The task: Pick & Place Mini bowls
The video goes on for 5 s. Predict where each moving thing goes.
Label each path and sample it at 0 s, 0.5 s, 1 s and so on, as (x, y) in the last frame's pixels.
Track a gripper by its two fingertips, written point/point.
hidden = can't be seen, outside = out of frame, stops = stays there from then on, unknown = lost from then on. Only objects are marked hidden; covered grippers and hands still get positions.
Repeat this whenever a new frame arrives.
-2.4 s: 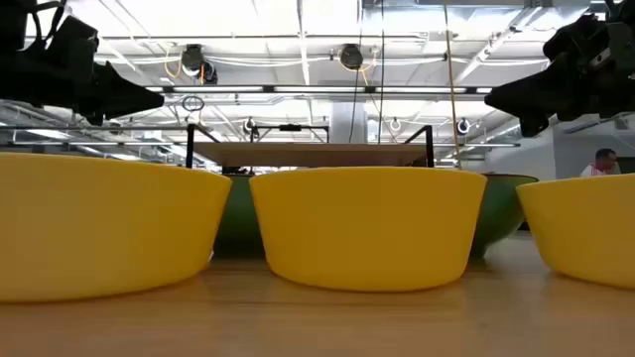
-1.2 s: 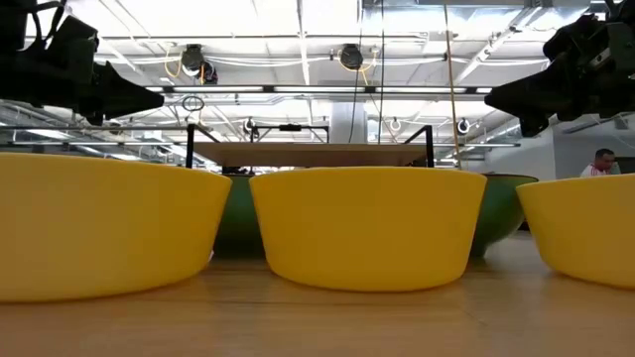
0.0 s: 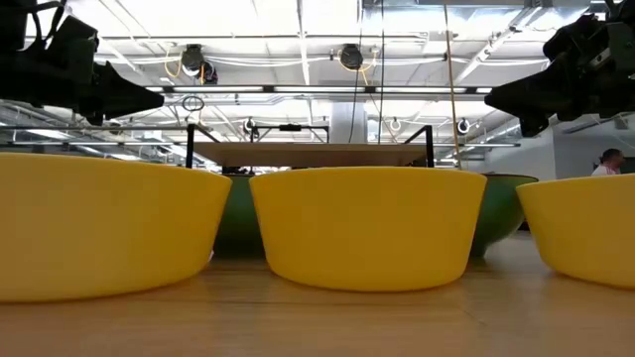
robot's right gripper: (494, 117)/(490, 121) (494, 117)/(490, 121) (495, 54)/(490, 65) outside/(512, 5) outside/(486, 8) (463, 102)/(465, 121) (480, 182)/(490, 189) (487, 179)/(497, 189) (471, 152)/(477, 170) (482, 176)/(490, 187) (485, 186)/(494, 198)

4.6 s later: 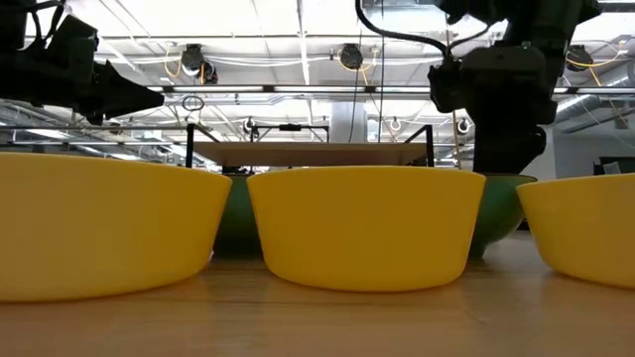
green bowl: (453, 214) (457, 214) (462, 214) (474, 214) (456, 215) (427, 169) (369, 51) (350, 50) (368, 104) (379, 131) (379, 131)
robot's right gripper: (482, 179)/(490, 190) (485, 186)/(494, 198) (490, 188)/(495, 196) (476, 193)/(476, 193) (455, 190)/(455, 190) (432, 136)/(432, 136) (380, 30)/(380, 30) (371, 53)/(371, 53) (392, 102)/(392, 102) (399, 125)/(399, 125) (399, 126)/(400, 126)

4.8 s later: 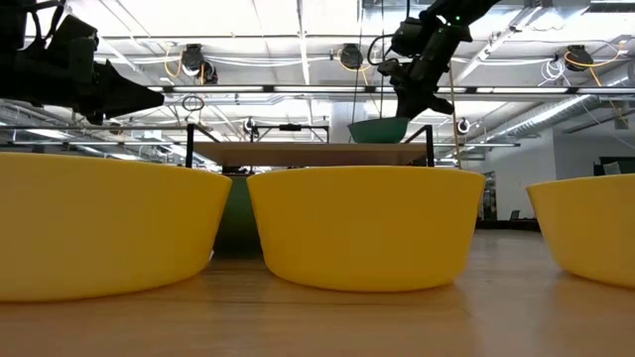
yellow bowl: (631, 230) (631, 230) (631, 230) (631, 230) (631, 230) (631, 230) (631, 230) (631, 230) (631, 230) (633, 229) (633, 189)
robot's right gripper: (400, 126)/(400, 126) (399, 126)/(401, 127) (398, 114)/(405, 117) (396, 63)/(401, 69) (389, 11)/(391, 21) outside outside (619, 100)/(595, 136) outside outside outside

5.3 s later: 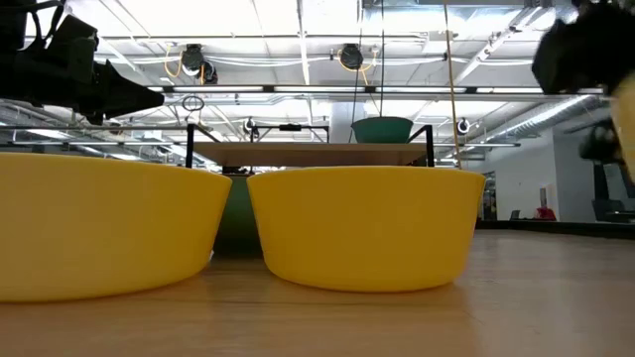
yellow bowl: (633, 129) (585, 0) (410, 13) (379, 78) (326, 63) (321, 56) (306, 52) (290, 48) (275, 44) (273, 40) (271, 36)
robot's left gripper: (164, 101)/(164, 98) (164, 100)/(164, 97) (161, 57)/(158, 50) (166, 77)/(166, 71) (233, 40)/(235, 37) (272, 39)/(284, 51) (286, 43)/(302, 54) (280, 50)/(284, 53) (254, 27)/(254, 27) outside/(216, 0) (245, 28)/(245, 28)
robot's right gripper: outside outside (423, 14)/(423, 14) (400, 67)/(400, 67) (352, 48)/(352, 48) (348, 45)/(348, 45) (341, 40)/(341, 40) (341, 49)/(341, 49) (332, 59)/(339, 56) (360, 57)/(363, 57) (399, 49)/(401, 51)

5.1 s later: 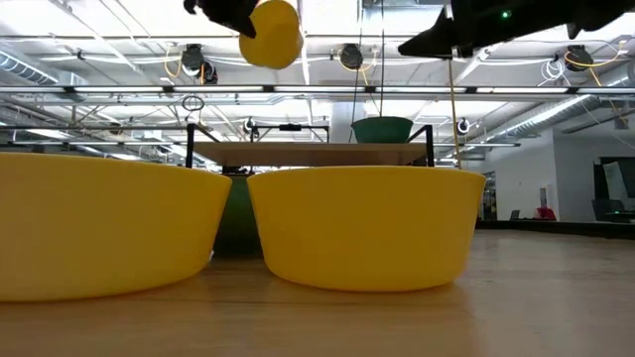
yellow bowl: (271, 35) (253, 71) (247, 112) (246, 131) (247, 137) (248, 139) stops
robot's left gripper: (254, 35)/(254, 35) (234, 74)/(234, 74) (232, 126)/(232, 126) (228, 132)/(229, 132) (233, 131)/(233, 131) (230, 130)/(238, 130) (229, 71)/(235, 69) (191, 12)/outside (112, 66)/(124, 58) (67, 127)/(84, 121) (58, 178)/(75, 171)
robot's right gripper: (402, 48)/(405, 50) (406, 47)/(408, 49) (406, 47)/(408, 50) (406, 48)/(408, 51) (406, 51)/(409, 53) (406, 54)/(409, 56) stops

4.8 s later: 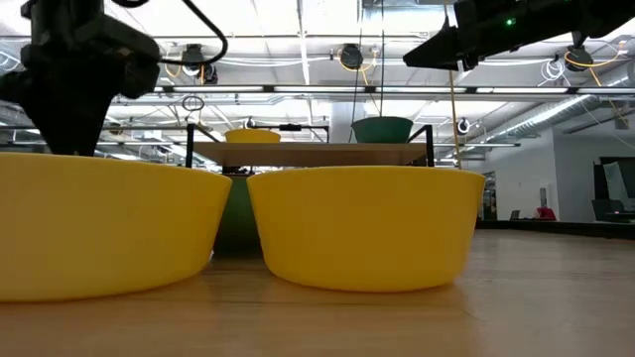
robot's left gripper: (64, 163)/(80, 157) (44, 179)/(64, 172) (18, 204)/(42, 202) (23, 199)/(47, 203) (1, 200)/(29, 204) outside/(19, 204) outside/(19, 204) outside/(15, 203) (5, 200)/(11, 201) stops

